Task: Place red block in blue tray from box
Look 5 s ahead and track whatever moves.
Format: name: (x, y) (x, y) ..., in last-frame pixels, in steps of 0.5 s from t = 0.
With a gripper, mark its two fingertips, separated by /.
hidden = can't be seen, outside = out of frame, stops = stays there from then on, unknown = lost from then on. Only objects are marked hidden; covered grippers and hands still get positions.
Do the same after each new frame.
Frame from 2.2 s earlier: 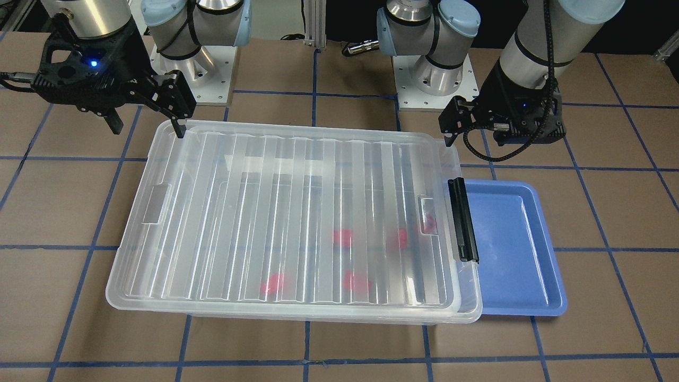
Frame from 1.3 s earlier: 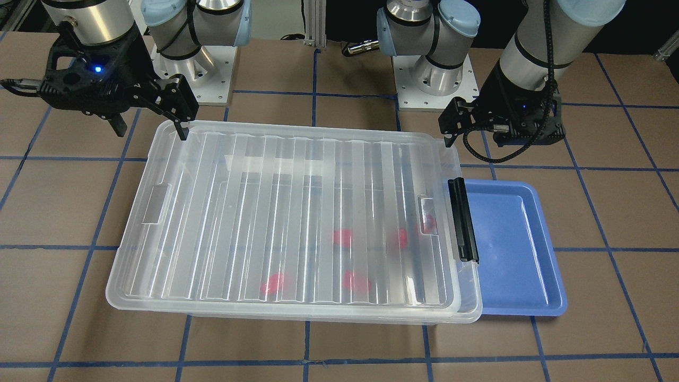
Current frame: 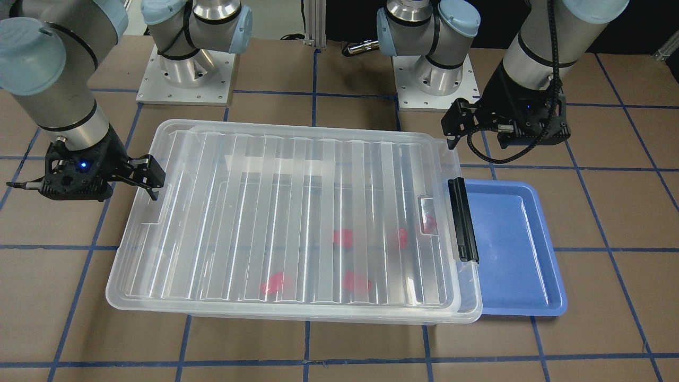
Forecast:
clear plastic box lid: (290, 214) (279, 214) (268, 214) (254, 214) (240, 214) (225, 214) (218, 214) (210, 214) (203, 213) stops
robot's left gripper: (499, 145)/(452, 146) (498, 146)/(452, 145) (499, 146)/(452, 146) (500, 151)/(453, 151) (498, 158)/(451, 158) (477, 163)/(430, 161) (460, 177)/(414, 174) (444, 196)/(403, 193) (432, 205)/(398, 202) (426, 211)/(396, 208) (422, 221)/(392, 218)
robot's right gripper: (155, 195)/(106, 196) (141, 199)/(92, 200) (125, 200)/(76, 200) (107, 200)/(57, 201) (92, 202)/(41, 203) (77, 205)/(24, 206) (63, 205)/(10, 206) (59, 205)/(5, 205) (54, 204)/(0, 204) (50, 203)/outside (33, 191)/outside

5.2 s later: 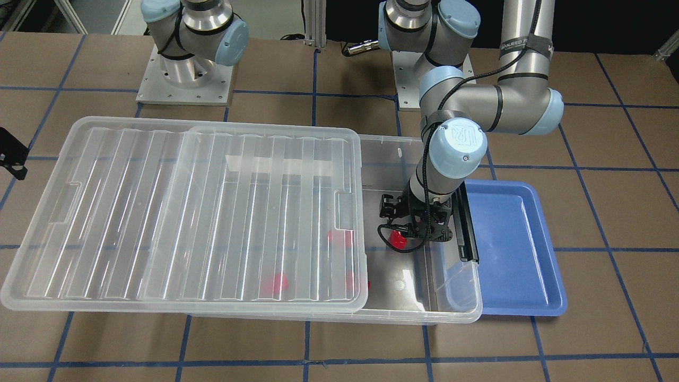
red block: (398, 239) (398, 239) (398, 239) (398, 238) (399, 238) (417, 229) (451, 211) (484, 201) (511, 210) (536, 219) (527, 229)
robot's left gripper: (420, 225)/(391, 222) (417, 231)/(388, 228) (414, 232)/(388, 229) (403, 233)/(393, 232) (405, 232)/(394, 231) (412, 221)/(401, 220) (434, 196)/(421, 195) (505, 185)/(492, 185) (550, 190)/(538, 189) (543, 211)/(532, 210) (532, 227)/(522, 226)
robot's right gripper: (22, 176)/outside (18, 132)/outside (80, 130)/(18, 131) (140, 129)/(82, 126) (154, 129)/(96, 125) stops

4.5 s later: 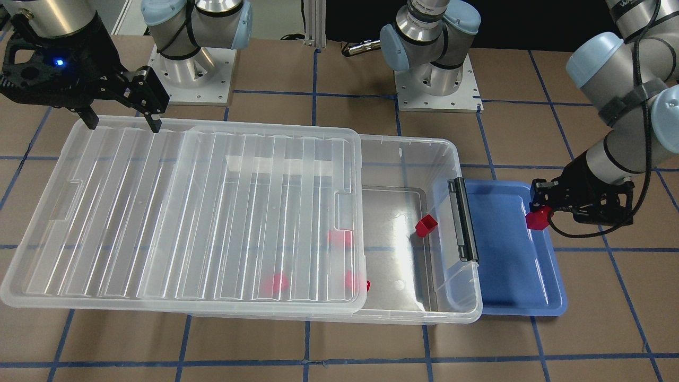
red block: (537, 219) (528, 228) (518, 238) (510, 238) stops
robot's left gripper: (544, 211)/(533, 209) (533, 227)/(522, 225) (524, 232)/(514, 231) (521, 232)/(509, 230) (546, 231)/(510, 225) (577, 205)/(535, 201) (564, 168)/(514, 167) (520, 154)/(470, 151) (505, 145)/(457, 143) (500, 141)/(451, 138) (500, 140)/(452, 136)
robot's right gripper: (156, 129)/(98, 125) (156, 129)/(98, 126) (155, 129)/(98, 126) (156, 129)/(98, 126) (147, 131)/(89, 127) (86, 134)/(25, 130) (18, 143)/outside outside outside (14, 196)/outside (39, 204)/outside

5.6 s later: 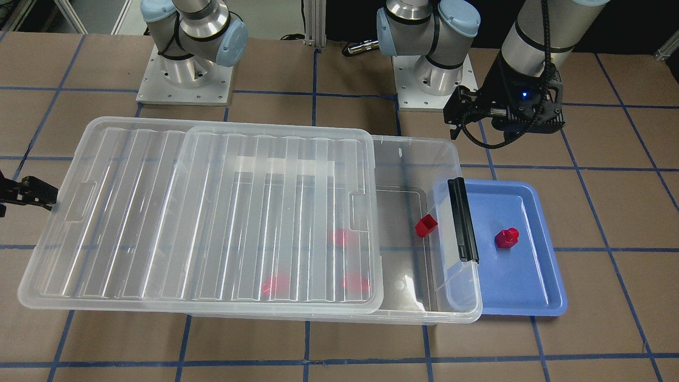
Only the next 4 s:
clear plastic box lid: (214, 213) (232, 213) (251, 213) (274, 214) (290, 215) (295, 215) stops
robot's right gripper: (55, 208)/(6, 211) (74, 207)/(24, 210) (90, 206)/(41, 209) (110, 207)/(61, 208) (134, 207)/(86, 207) (129, 207)/(78, 207) (105, 179)/(46, 177) (119, 143)/(59, 140) (186, 138)/(130, 133)

